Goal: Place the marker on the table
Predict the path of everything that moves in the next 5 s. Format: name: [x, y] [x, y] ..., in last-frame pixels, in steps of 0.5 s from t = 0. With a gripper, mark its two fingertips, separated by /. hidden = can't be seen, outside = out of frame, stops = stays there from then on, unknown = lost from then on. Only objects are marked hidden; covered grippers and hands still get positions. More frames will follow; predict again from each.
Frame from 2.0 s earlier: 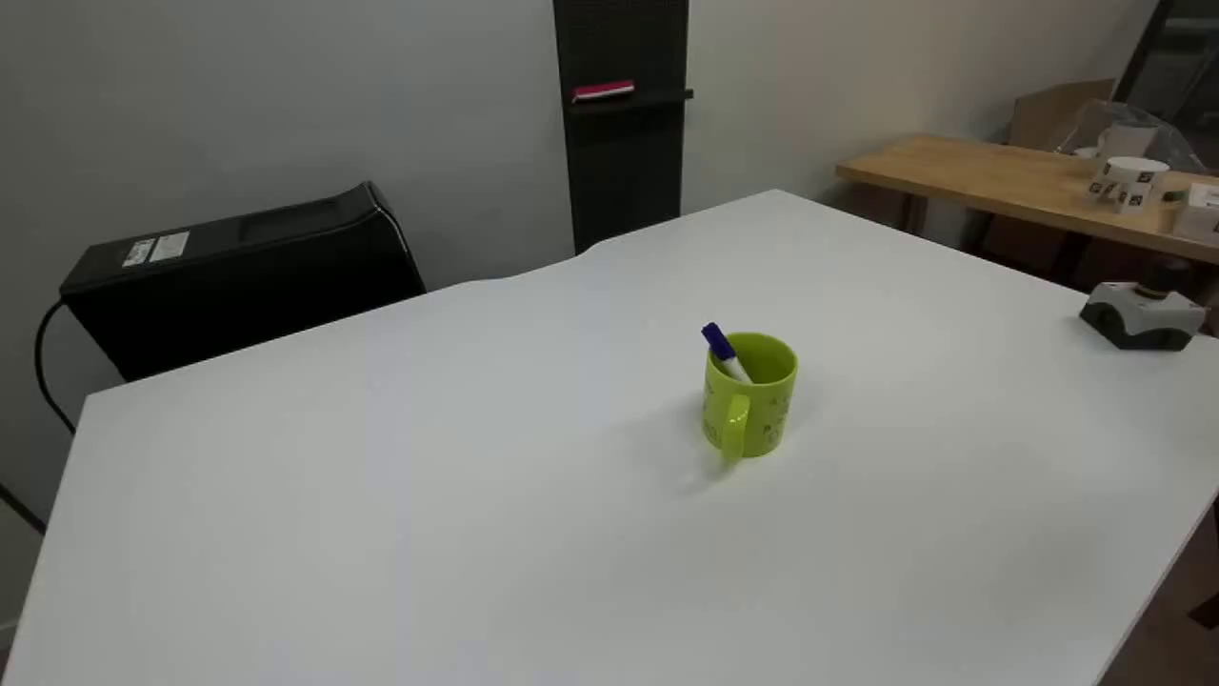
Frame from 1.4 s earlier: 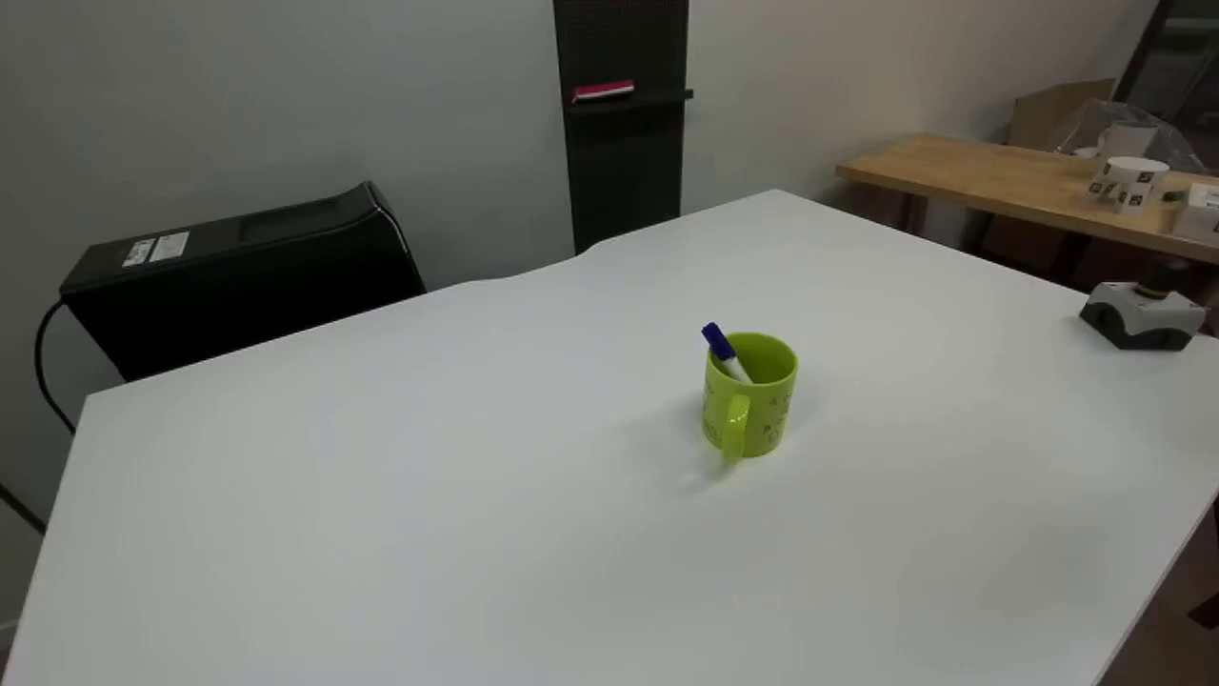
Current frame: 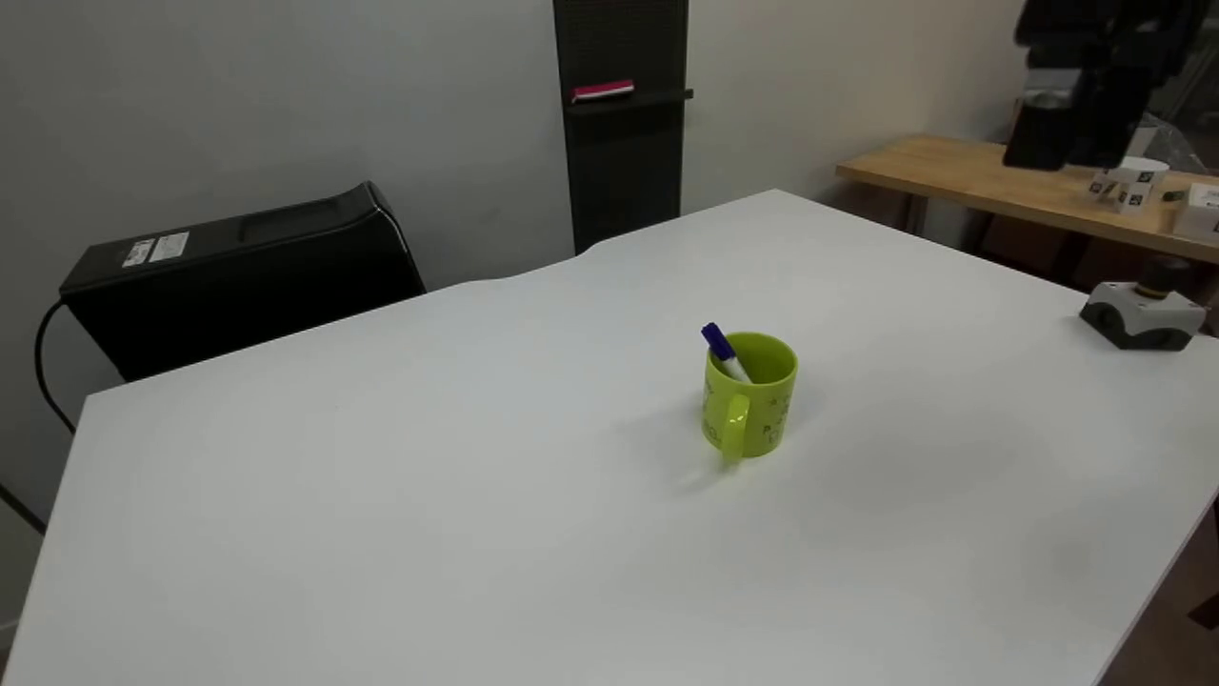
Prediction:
gripper: [1087, 162]/[1031, 165] [1031, 159]/[968, 162] [1031, 157]/[967, 160] [1013, 221]/[949, 233] [956, 288]/[893, 311] [884, 294]/[821, 318] [832, 294]/[770, 318] [804, 308]/[742, 334] [789, 302]/[723, 328] [786, 292]/[719, 317] [772, 305]/[703, 331]

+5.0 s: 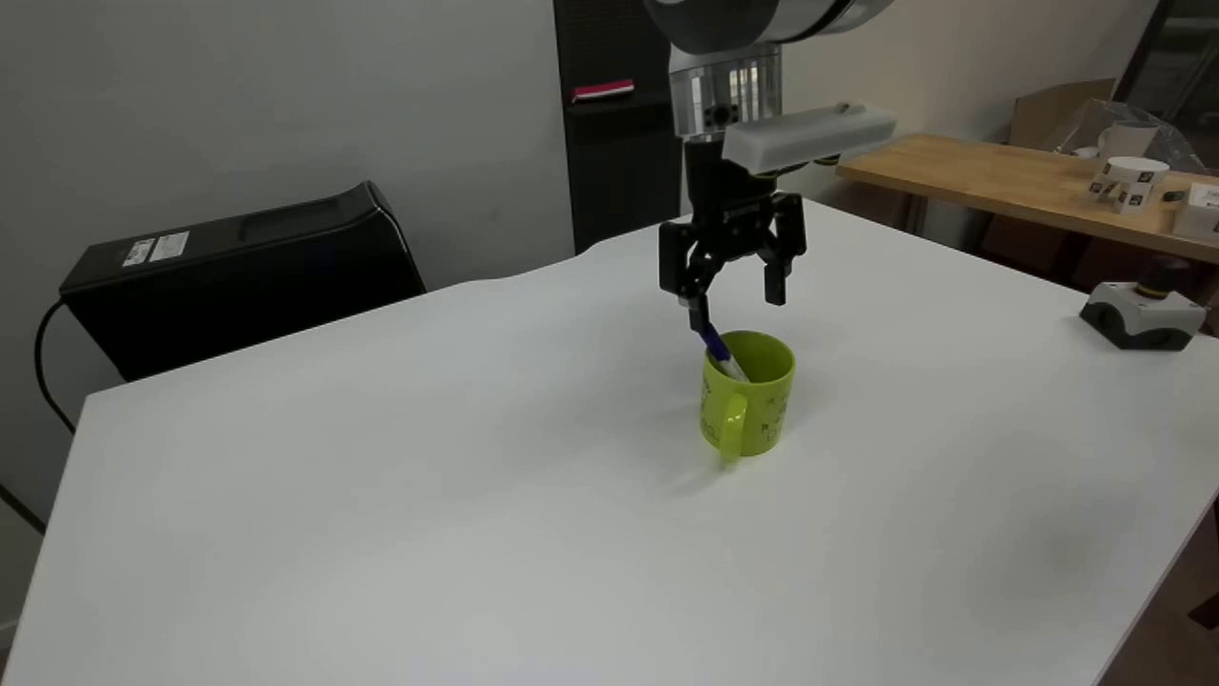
gripper: [772, 305]/[703, 331] [763, 323]/[709, 345] [750, 338]/[732, 345] [747, 340]/[746, 340] [739, 312]/[738, 312] [743, 286]/[721, 295] [763, 276]/[706, 299] [771, 279]/[703, 307] [775, 289]/[707, 317] [766, 303]/[723, 322] [749, 314]/[742, 317]

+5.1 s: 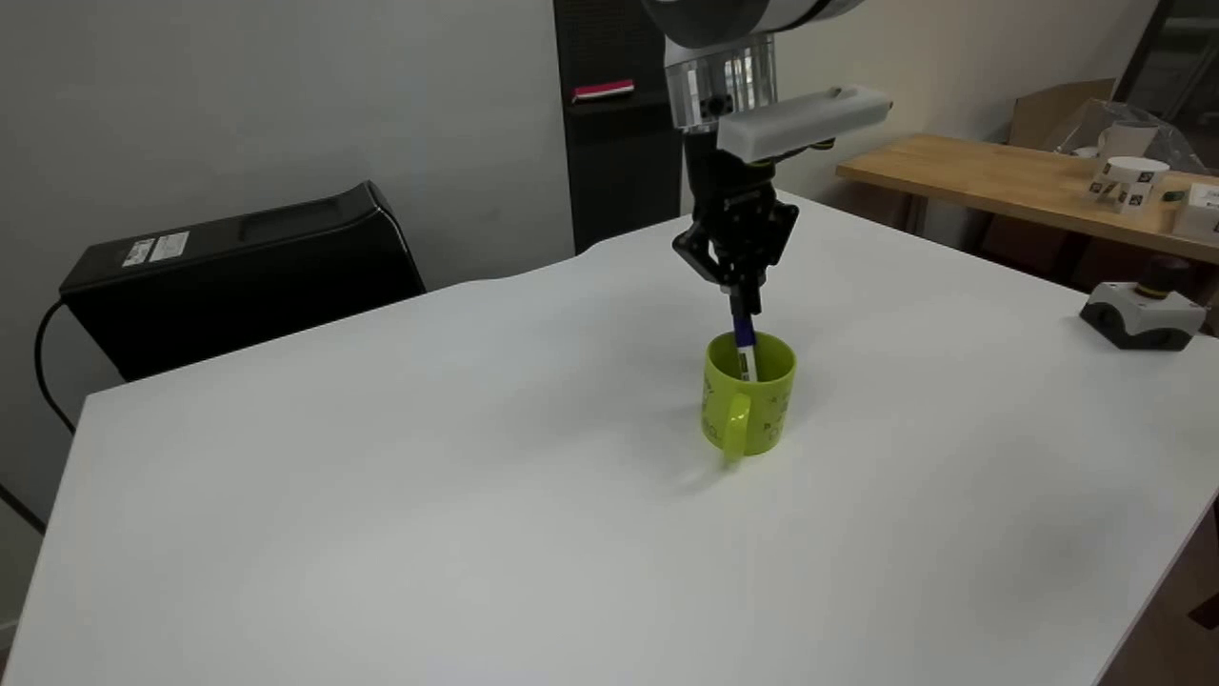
white marker with blue cap: [750, 370] [750, 368] [750, 368] [751, 368] [756, 368] [765, 362] [761, 331] [766, 260] [795, 247] [838, 294] [869, 353]
gripper: [748, 313]/[742, 316] [765, 309]/[729, 324] [784, 299]/[716, 328] [783, 303]/[717, 331] [777, 331]/[742, 347] [768, 333]/[752, 340] [759, 298]/[743, 305] [758, 227]/[741, 233] [793, 174]/[777, 182] [837, 262]/[822, 272] [868, 317]/[852, 327]

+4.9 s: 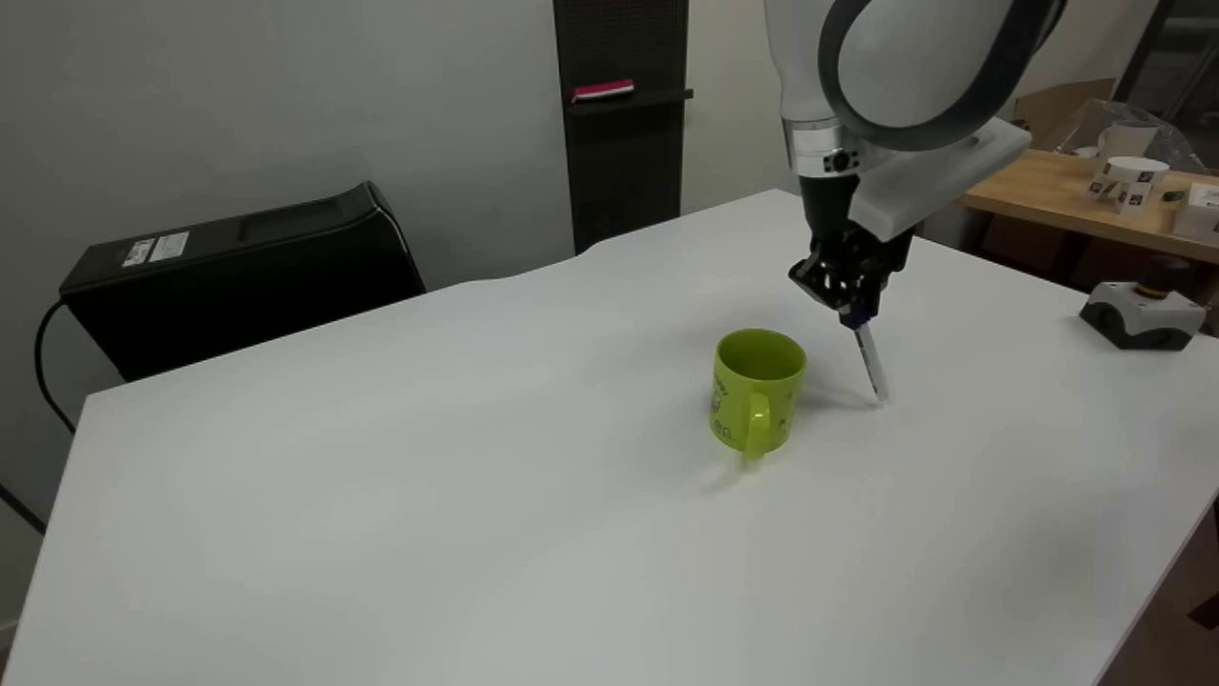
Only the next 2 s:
gripper: [865, 313]/[849, 323] [887, 313]/[847, 338] [889, 293]/[819, 328] [853, 263]/[784, 295] [829, 269]/[766, 299]

